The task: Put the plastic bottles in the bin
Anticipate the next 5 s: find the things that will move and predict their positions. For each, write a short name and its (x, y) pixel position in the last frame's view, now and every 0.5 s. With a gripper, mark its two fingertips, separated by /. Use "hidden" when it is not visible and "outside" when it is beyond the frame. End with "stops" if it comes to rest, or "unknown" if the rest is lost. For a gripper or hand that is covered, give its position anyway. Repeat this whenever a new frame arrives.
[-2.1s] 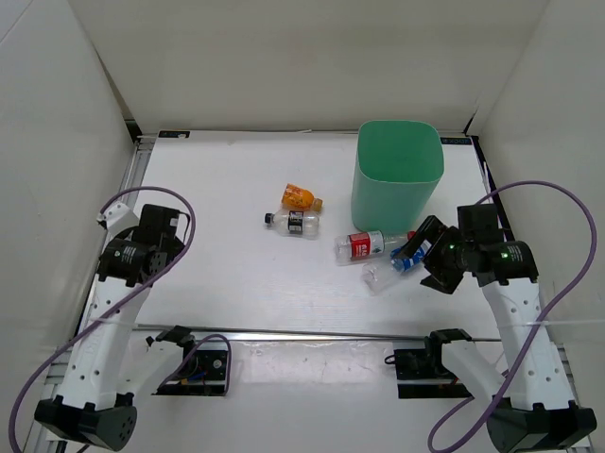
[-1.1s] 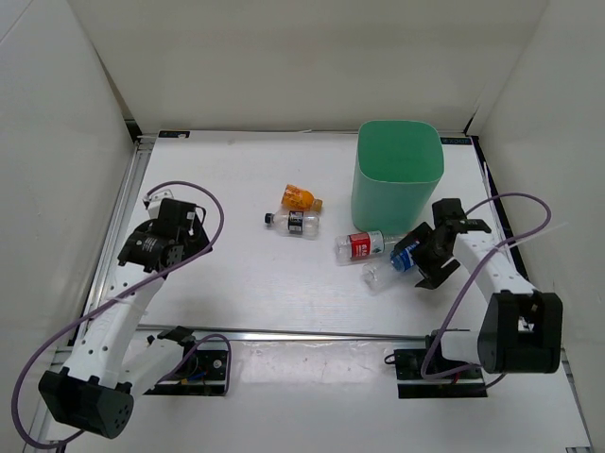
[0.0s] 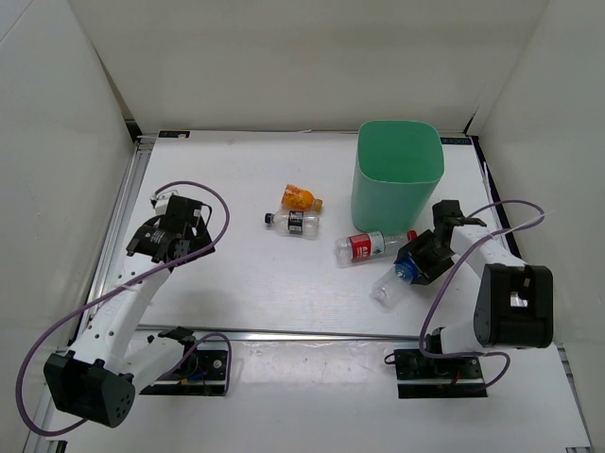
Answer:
clear bottle with blue label: (400, 277) (415, 254) (435, 133) (420, 126) (398, 153) (376, 182) (374, 185) (374, 185) (374, 182) (372, 176) (372, 176)
robot's left gripper: (168, 261)/(202, 249) (171, 260)/(205, 248) (175, 259)/(209, 249) (177, 260)/(211, 250) (180, 259)/(213, 250) (180, 259)/(213, 250) (185, 259)/(219, 251) stops
robot's right gripper: (397, 264)/(411, 282) (409, 238)/(425, 257) (427, 116)/(443, 135) (414, 108)/(433, 125) (420, 121)/(448, 146) (430, 214)/(445, 247) (402, 252)/(411, 284) (388, 228)/(396, 259) (378, 223)/(386, 252) (376, 231)/(382, 250) (388, 238)/(397, 254)

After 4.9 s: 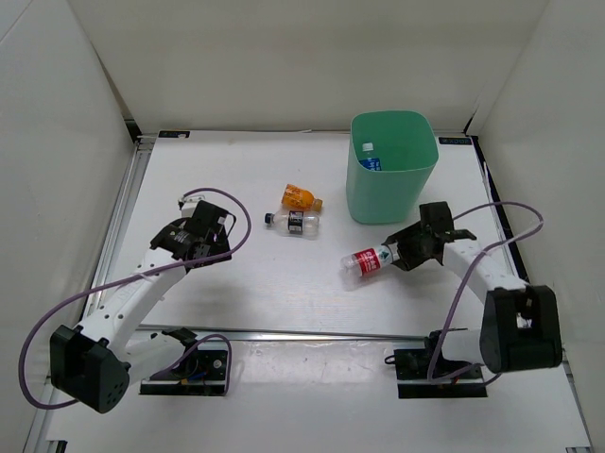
clear bottle with red label: (379, 257) (395, 199) (415, 112) (406, 120) (389, 162) stops
robot's left gripper: (185, 262)/(218, 254) (184, 261)/(218, 254) (185, 261)/(218, 254) (182, 263)/(216, 256) (200, 221)/(226, 205) (258, 215)/(271, 188) (278, 223)/(289, 196) (277, 238)/(289, 212) (278, 241)/(291, 217) (281, 240)/(292, 221) (274, 242)/(286, 224)
robot's right gripper: (384, 244)/(392, 261) (401, 183)/(412, 196) (418, 87)/(435, 98) (407, 95)/(434, 108) (413, 91)/(443, 108) (409, 133)/(440, 150) (418, 141)/(451, 158) (421, 152)/(454, 168) (421, 156)/(455, 172) (421, 163)/(455, 178) (421, 163)/(454, 178)

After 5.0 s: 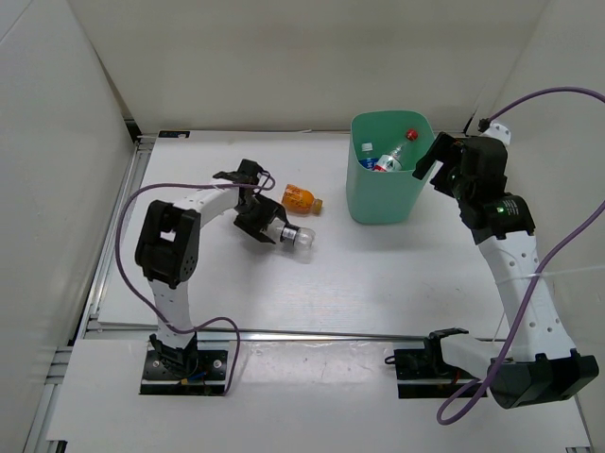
clear bottle with black label: (288, 233) (298, 132) (323, 117) (349, 116) (374, 123) (377, 141) (376, 166) stops
robot's left gripper: (274, 242)/(286, 224) (278, 141)/(292, 121) (309, 115)/(321, 96) (333, 105)/(347, 90) (356, 116)/(370, 103) (360, 122)/(380, 105) (319, 126)/(339, 107) (282, 149)/(298, 122) (277, 194)/(292, 168) (283, 206)/(298, 183) (291, 206)/(302, 188)
robot's right gripper: (421, 163)/(454, 178) (450, 178)/(482, 203) (465, 245)/(490, 278) (460, 256)/(490, 284) (457, 257)/(488, 284) (454, 256)/(485, 283) (452, 252)/(483, 278) (450, 248)/(482, 273) (450, 248)/(482, 273) (448, 253)/(480, 277) (446, 254)/(478, 278)

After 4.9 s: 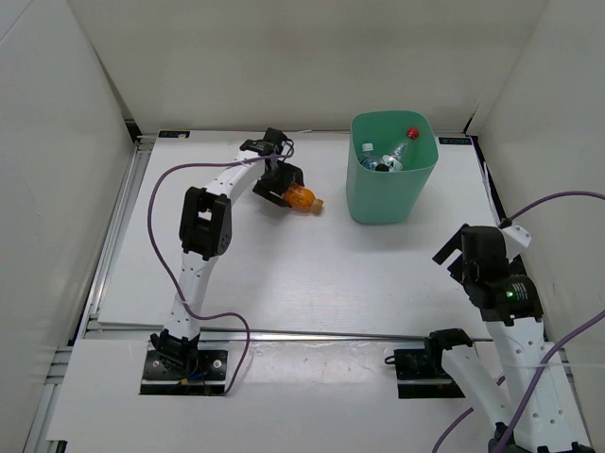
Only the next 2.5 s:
orange bottle: (302, 198) (289, 195) (310, 75) (377, 126) (376, 133) (372, 136)
robot's left gripper: (290, 207)/(302, 188) (278, 203)/(288, 185) (301, 77)/(308, 55) (369, 125)/(380, 109) (365, 129)/(380, 109) (275, 147)/(305, 141)
robot's right gripper: (446, 254)/(478, 278) (445, 254)/(477, 278) (442, 252)/(474, 276) (448, 256)/(480, 281) (449, 256)/(480, 281) (440, 243)/(476, 262)

